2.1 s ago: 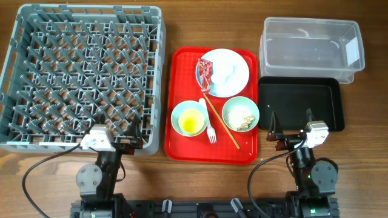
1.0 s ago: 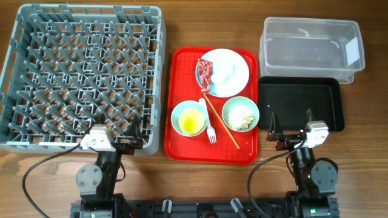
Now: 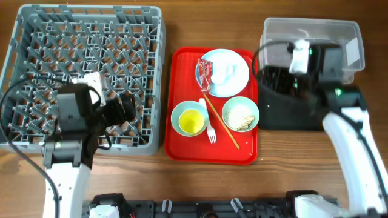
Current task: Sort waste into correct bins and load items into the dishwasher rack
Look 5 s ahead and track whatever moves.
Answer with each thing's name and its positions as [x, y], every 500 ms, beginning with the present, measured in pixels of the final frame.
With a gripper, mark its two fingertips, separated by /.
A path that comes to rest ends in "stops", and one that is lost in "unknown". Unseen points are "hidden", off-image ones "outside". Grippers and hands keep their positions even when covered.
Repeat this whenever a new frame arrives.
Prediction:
crumpled white napkin: [222, 71] [222, 71] [222, 71] hidden [303, 54] [305, 53] [306, 52] [306, 52] [306, 52] hidden [306, 52]
red wrapper: [205, 75] [205, 75] [205, 75] [205, 75] [205, 75] [205, 75] [205, 75] [235, 72] [284, 67] [304, 65] [304, 65]
robot's right gripper: [258, 74]/[287, 76] [232, 51]/[261, 53] [214, 72]/[233, 76] [248, 48]/[252, 49] [272, 22]/[294, 33] [196, 70]/[217, 73] [202, 84]/[211, 85] [212, 86]/[212, 86] [286, 29]/[306, 43] [252, 76]/[271, 81] [216, 111]/[232, 111]

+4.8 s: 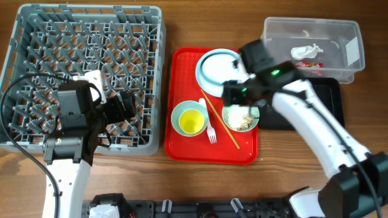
green bowl: [241, 114] [241, 114] [241, 114] [255, 88] [272, 96] [283, 91] [287, 86] [292, 82] [272, 67] [239, 72] [222, 81]
rice and food scraps: [241, 118] [241, 118] [241, 119] [255, 92] [277, 102] [290, 111] [288, 109] stops
robot's right gripper: [221, 100]/[240, 100] [217, 114]/[226, 114] [223, 115]/[223, 115] [236, 82]/[236, 82] [266, 86]/[266, 86] [289, 81]/[289, 81] [303, 75]/[303, 75] [300, 73]/[299, 73] [272, 75]/[272, 75] [213, 72]/[213, 72] [203, 86]/[216, 84]

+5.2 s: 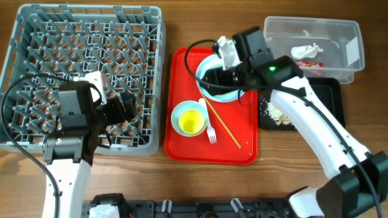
yellow cup: [191, 121] [193, 121] [187, 96] [171, 70] [170, 73] [169, 76] [169, 77] [169, 77] [169, 77] [170, 77] [166, 73]
robot's left gripper: [103, 104]/[133, 97] [103, 104]/[133, 98] [119, 96]/[146, 92] [156, 73]/[168, 87] [162, 71]/[167, 97] [157, 73]/[160, 96] [157, 74]/[160, 94] [157, 73]/[160, 95] [162, 74]/[164, 96] [162, 76]/[164, 92] [158, 74]/[161, 85]
robot's right gripper: [201, 84]/[215, 81] [202, 119]/[206, 118] [209, 67]/[210, 67] [182, 70]/[182, 70] [178, 76]/[179, 76] [178, 76]/[178, 76] [178, 77]/[178, 77] [178, 78]/[178, 78] [178, 79]/[178, 79] [178, 79]/[178, 79] [177, 75]/[182, 78]

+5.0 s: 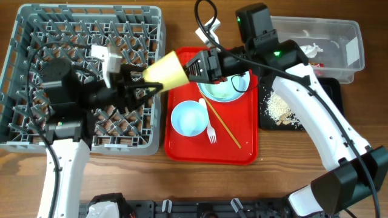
yellow cup: [166, 73] [129, 81] [93, 96] [95, 103] [97, 110] [98, 114] stops
light blue bowl: [189, 119] [189, 119] [189, 119] [189, 119] [189, 119] [189, 119] [189, 117] [180, 96] [141, 20] [120, 20] [109, 35]
robot's left gripper: [158, 74]/[161, 85] [116, 90]/[128, 86] [84, 106]/[99, 98] [88, 112]/[103, 105] [78, 108]/[107, 94] [139, 82]/[168, 83] [199, 119]/[211, 124] [203, 120]/[203, 120] [147, 33]/[147, 33] [122, 18]/[122, 18] [99, 28]/[99, 27]
robot's right gripper: [177, 75]/[182, 78] [222, 78]/[236, 81] [254, 80]/[287, 85] [255, 80]/[288, 85] [254, 80]/[288, 85] [269, 75]/[301, 86] [281, 74]/[310, 88] stops

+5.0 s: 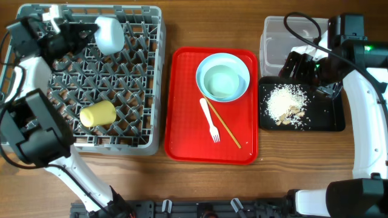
green bowl: [221, 82] [221, 82] [221, 82] [221, 82] [220, 82] [189, 54] [148, 44] [130, 56] [123, 66] [117, 76] [115, 74]
light blue bowl: [109, 35] [105, 44] stops
robot's left gripper: [99, 28]/[99, 27] [85, 41]/[84, 26] [115, 34]/[136, 23] [205, 61]/[231, 68] [225, 87]/[230, 89] [219, 65]/[219, 65] [140, 36]/[140, 36] [124, 47]/[124, 47] [91, 72]/[96, 50] [107, 69]/[131, 52] [175, 97]/[207, 89]
robot's right gripper: [280, 74]/[310, 88] [280, 74]/[310, 88] [286, 76]/[316, 91] [304, 76]/[332, 96] [303, 76]/[332, 97] [303, 78]/[332, 98] stops

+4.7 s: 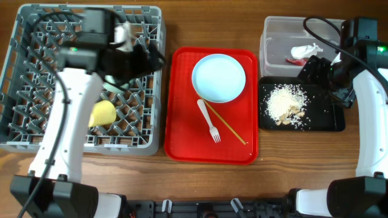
white plastic fork: [209, 121] [209, 121] [209, 121] [210, 123] [212, 125] [212, 125] [213, 130] [209, 124] [176, 88] [148, 69] [152, 67]
robot's left gripper: [141, 74]/[168, 63] [190, 121]/[220, 114] [197, 131]/[219, 125] [208, 136]/[221, 134] [212, 138]/[220, 136] [212, 136]/[218, 134] [214, 136]/[216, 135] [211, 134]/[212, 134] [172, 84]/[172, 84] [145, 68]/[146, 68] [137, 73]/[153, 72]

